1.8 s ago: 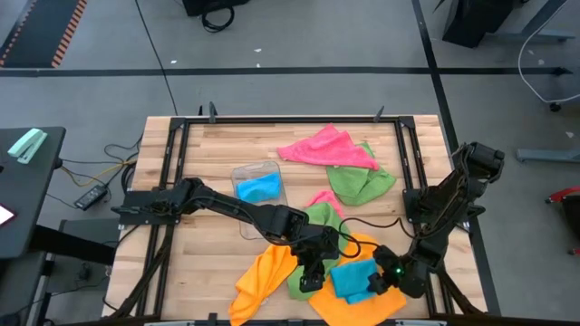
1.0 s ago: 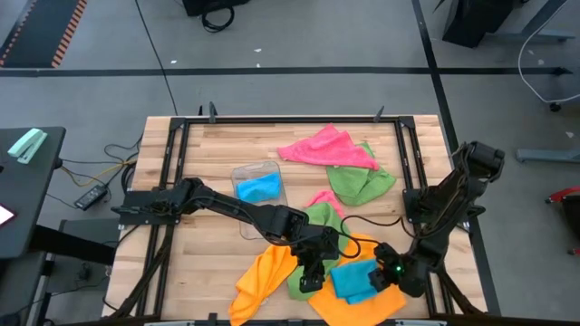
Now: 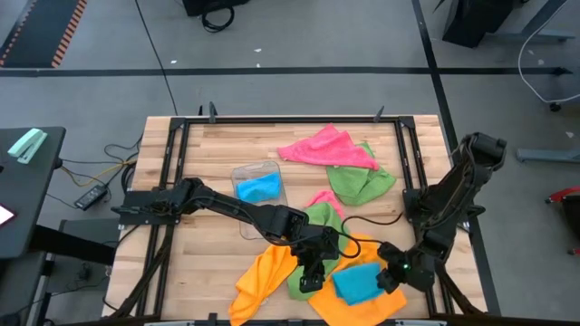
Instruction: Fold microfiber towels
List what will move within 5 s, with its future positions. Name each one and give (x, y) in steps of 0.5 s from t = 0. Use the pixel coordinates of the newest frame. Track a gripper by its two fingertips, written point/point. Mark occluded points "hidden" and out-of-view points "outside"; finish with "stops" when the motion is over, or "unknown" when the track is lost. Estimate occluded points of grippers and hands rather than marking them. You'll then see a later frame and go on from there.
robot's left gripper: (323, 275)/(323, 281) (323, 275)/(323, 281) (323, 275)/(323, 281) (323, 275)/(323, 281) (323, 275)/(323, 281) (323, 274)/(323, 281) (303, 267)/(304, 273) (302, 260)/(302, 264) (296, 261)/(296, 265) (294, 265)/(294, 269) (293, 265)/(293, 269)
robot's right gripper: (378, 286)/(379, 285) (379, 287)/(380, 286) (379, 294)/(380, 294) (379, 290)/(380, 290) (378, 294)/(382, 288) (382, 299)/(383, 287) (368, 318)/(363, 303) (362, 310)/(357, 292) (361, 306)/(357, 290) stops

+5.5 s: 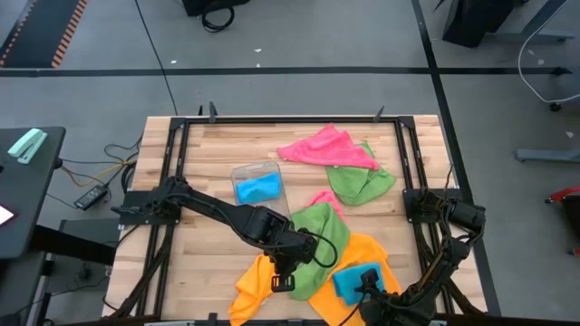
robot's right gripper: (359, 302)/(355, 288) (359, 297)/(356, 286) (358, 298)/(356, 288) (356, 298)/(355, 287) (356, 296)/(355, 286) (354, 290)/(354, 288) (353, 289)/(353, 288) (345, 279)/(345, 279) (341, 274)/(341, 274) (347, 289)/(347, 287) (346, 293)/(345, 289)

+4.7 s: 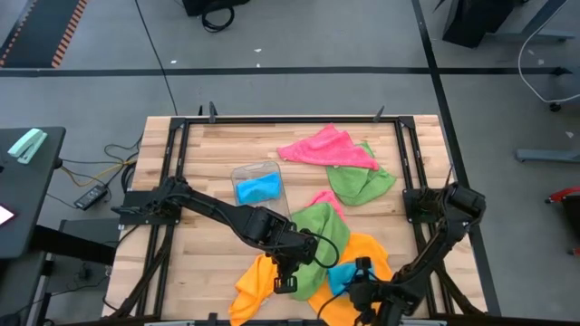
robot's left gripper: (297, 268)/(297, 270) (296, 270)/(296, 272) (297, 271)/(297, 272) (302, 274)/(302, 275) (302, 278)/(302, 280) (318, 266)/(318, 267) (323, 250)/(323, 252) (344, 226)/(345, 227) (335, 248)/(335, 249) (304, 281)/(304, 282) (298, 281)/(298, 282)
robot's right gripper: (344, 287)/(344, 283) (349, 295)/(348, 290) (351, 296)/(350, 291) (351, 297)/(350, 280) (358, 281)/(360, 268) (353, 265)/(355, 252) (353, 250)/(356, 239) (362, 259)/(359, 245) (369, 266)/(365, 252) (363, 263)/(363, 250) (362, 274)/(363, 263)

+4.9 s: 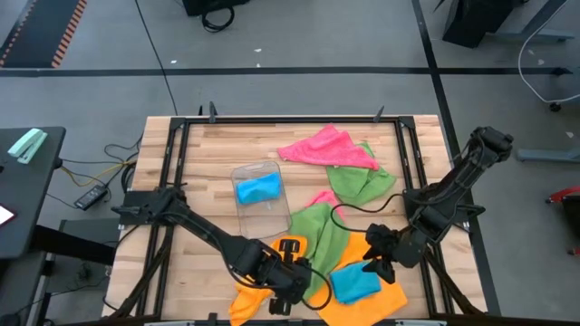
robot's left gripper: (300, 280)/(300, 281) (297, 287)/(297, 288) (288, 271)/(288, 272) (289, 273)/(289, 274) (297, 271)/(298, 273) (297, 271)/(297, 272) (296, 270)/(296, 270) (318, 256)/(320, 263) (346, 257)/(352, 272) (347, 266)/(353, 281) (344, 275)/(347, 286)
robot's right gripper: (362, 270)/(363, 259) (362, 282)/(365, 271) (367, 279)/(372, 269) (376, 275)/(384, 264) (370, 273)/(379, 265) (362, 274)/(370, 268) (365, 274)/(366, 272) (362, 269)/(362, 268) stops

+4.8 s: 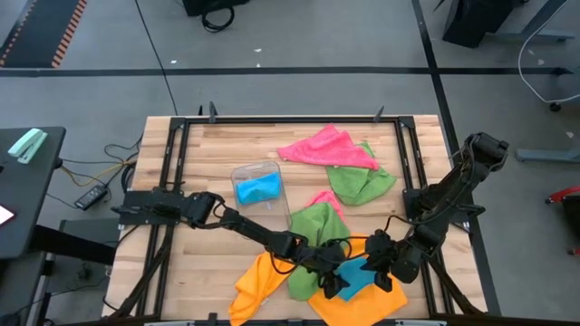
folded blue microfiber towel: (352, 279) (352, 280) (353, 281) (341, 258) (324, 232) (299, 211) (273, 202) (268, 201) (267, 202) (266, 209) (266, 216)
robot's left gripper: (346, 273)/(349, 286) (345, 278)/(347, 284) (346, 284)/(346, 287) (339, 264)/(339, 266) (322, 237)/(322, 239) (297, 215)/(297, 217) (269, 208)/(269, 210) (260, 200)/(259, 201) (260, 206)/(260, 207) (260, 215)/(260, 216) (261, 224)/(261, 225)
robot's right gripper: (361, 267)/(361, 266) (361, 270)/(361, 268) (368, 274)/(368, 264) (374, 254)/(375, 241) (373, 248)/(374, 235) (372, 247)/(373, 234) (367, 235)/(369, 222) (356, 212)/(362, 203) stops

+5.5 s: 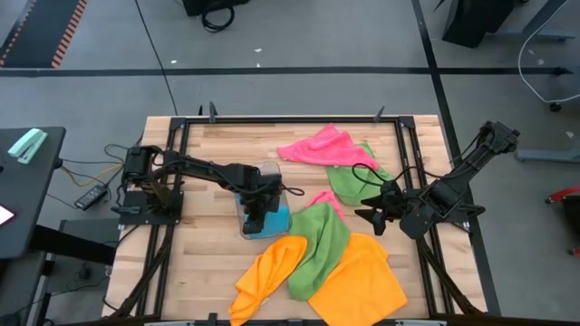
robot's left gripper: (263, 227)/(262, 229) (263, 231)/(262, 233) (262, 221)/(262, 230) (261, 211)/(261, 224) (264, 197)/(266, 208) (273, 205)/(273, 215) (268, 210)/(268, 218) (275, 202)/(275, 213) (272, 204)/(269, 218) (267, 211)/(265, 224) (266, 216)/(265, 224)

